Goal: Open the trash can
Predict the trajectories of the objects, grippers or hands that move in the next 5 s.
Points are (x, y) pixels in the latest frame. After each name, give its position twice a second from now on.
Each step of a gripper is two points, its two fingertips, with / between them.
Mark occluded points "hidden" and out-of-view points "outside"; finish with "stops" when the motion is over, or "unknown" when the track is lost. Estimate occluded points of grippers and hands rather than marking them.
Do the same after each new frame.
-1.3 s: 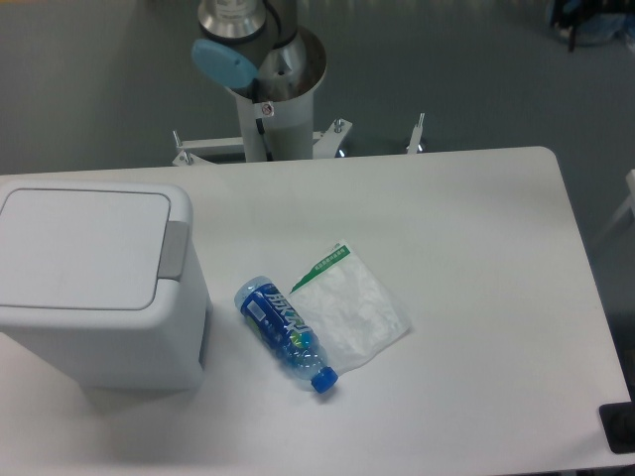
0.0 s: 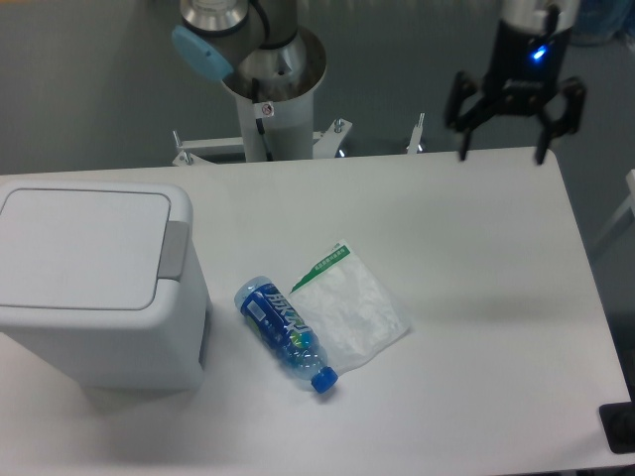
white trash can lid: (81, 248) (81, 248) (81, 248) (81, 248) (81, 248) (81, 248) (81, 248) (81, 248) (81, 248) (49, 235) (17, 223)
gripper: (540, 161)/(469, 159) (436, 213)/(368, 211) (339, 245)/(269, 235) (282, 288)/(207, 275) (257, 292)/(184, 279) (247, 291)/(174, 275) (248, 291)/(175, 276) (248, 292)/(177, 277) (248, 292)/(176, 277) (249, 293)/(178, 278) (266, 288)/(191, 273)

